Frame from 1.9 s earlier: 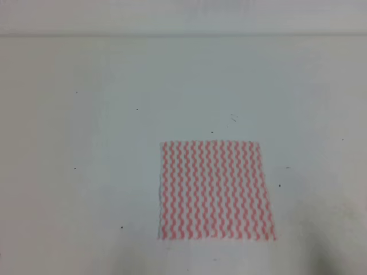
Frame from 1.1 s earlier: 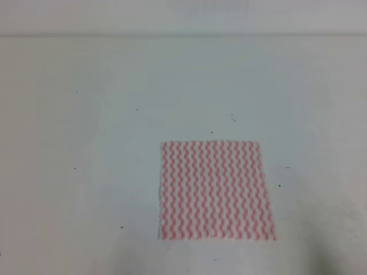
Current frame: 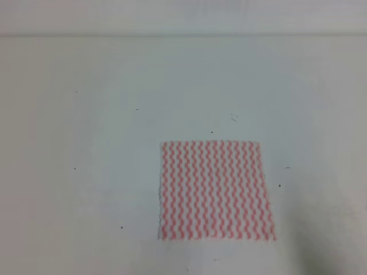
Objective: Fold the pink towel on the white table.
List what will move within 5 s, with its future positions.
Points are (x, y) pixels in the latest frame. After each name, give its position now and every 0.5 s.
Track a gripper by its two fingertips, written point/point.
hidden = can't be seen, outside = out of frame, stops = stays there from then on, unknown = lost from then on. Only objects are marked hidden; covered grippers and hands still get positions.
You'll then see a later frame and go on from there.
robot's left gripper: outside outside (24, 192)/(24, 192) (73, 177)/(73, 177) (86, 179)/(86, 179) (88, 180)/(88, 180) (89, 180)/(89, 180) (89, 180)/(89, 180) (90, 181)/(90, 181) (101, 187)/(101, 187) (132, 212)/(132, 212)
robot's right gripper: outside outside outside (321, 222)/(321, 222) (282, 235)/(283, 235) (270, 232)/(271, 233) (271, 236)/(274, 237) (268, 244)/(271, 245) (268, 246)/(269, 247) (267, 244)/(267, 244) (254, 224)/(254, 224)

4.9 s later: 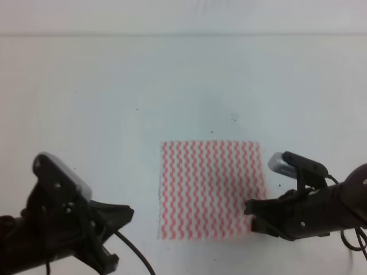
pink zigzag towel: (213, 190) (211, 189) (209, 187) (207, 181) (207, 179) (207, 179) (207, 179) (207, 179) (208, 177) (211, 171) (212, 169)
robot's left gripper: (127, 208)/(127, 208) (141, 220)/(141, 220) (143, 221)/(143, 221) (149, 220)/(149, 220) (164, 214)/(165, 217) (160, 224)/(160, 227) (160, 227)/(160, 230) (161, 228)/(162, 229) (165, 217)/(166, 217) (165, 191)/(165, 191) (165, 176)/(165, 176)
robot's right gripper: (256, 229)/(256, 229) (247, 216)/(247, 216) (251, 206)/(251, 206) (256, 186)/(256, 186) (256, 184)/(256, 184) (257, 184)/(257, 184) (257, 184)/(257, 184) (257, 184)/(257, 184) (257, 183)/(257, 183) (261, 175)/(261, 175) (262, 169)/(262, 169)

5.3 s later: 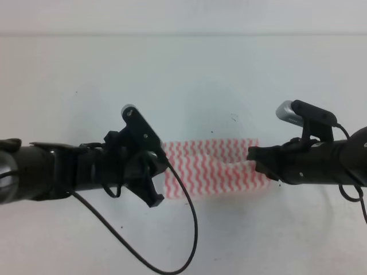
robot's left gripper: (165, 168)/(165, 168) (166, 170)/(166, 170) (168, 159)/(168, 159) (166, 154)/(166, 154) (164, 157)/(164, 157) (164, 150)/(164, 150) (160, 149)/(160, 149) (160, 148)/(160, 148) (159, 148)/(159, 148) (159, 148)/(159, 148) (160, 144)/(160, 144)
robot's right gripper: (259, 165)/(259, 165) (253, 162)/(254, 162) (257, 159)/(257, 159) (254, 153)/(254, 153) (253, 157)/(253, 157) (253, 151)/(253, 151) stops

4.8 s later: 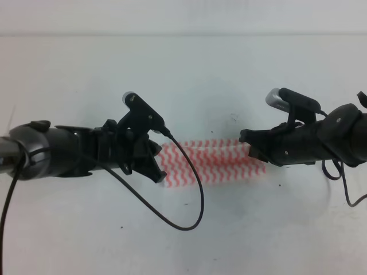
robot's right gripper: (251, 153)/(252, 153) (251, 153)/(251, 153) (251, 153)/(251, 153) (251, 153)/(251, 153) (250, 149)/(250, 149) (251, 143)/(251, 143) (252, 149)/(252, 149) stops

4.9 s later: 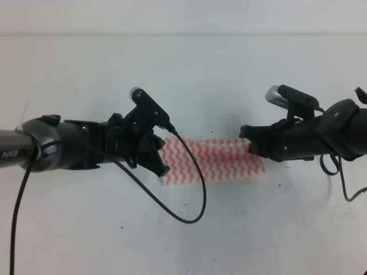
robot's left gripper: (162, 142)/(162, 142) (160, 120)/(162, 123) (190, 119)/(190, 120) (205, 156)/(205, 156) (216, 161)/(216, 161) (221, 159)/(221, 159) (220, 150)/(220, 150) (218, 147)/(218, 147) (217, 149)/(217, 149) (214, 159)/(214, 159) (215, 160)/(215, 160)
robot's right gripper: (251, 149)/(251, 149) (251, 150)/(251, 150) (251, 150)/(251, 150) (251, 150)/(251, 150) (251, 150)/(251, 150) (251, 150)/(251, 150) (251, 149)/(251, 150) (251, 148)/(252, 148) (254, 137)/(256, 138) (252, 140)/(253, 140) (251, 150)/(252, 150)

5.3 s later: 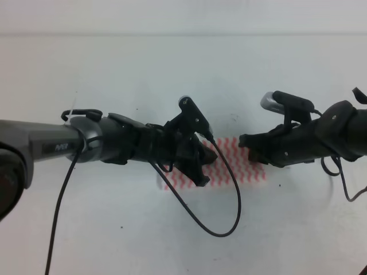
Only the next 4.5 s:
robot's left gripper: (215, 160)/(215, 160) (215, 142)/(215, 142) (211, 144)/(211, 144) (208, 143)/(208, 143) (196, 138)/(196, 138) (177, 163)/(177, 163) (176, 170)/(176, 170) (176, 166)/(176, 166) (181, 165)/(181, 165) (175, 151)/(175, 151)
robot's right gripper: (250, 158)/(251, 158) (245, 135)/(245, 135) (242, 137)/(242, 137) (244, 137)/(244, 137) (251, 133)/(251, 133) (256, 155)/(256, 155) (253, 177)/(253, 177) (250, 178)/(250, 178) (249, 184)/(249, 184) (250, 156)/(250, 156)

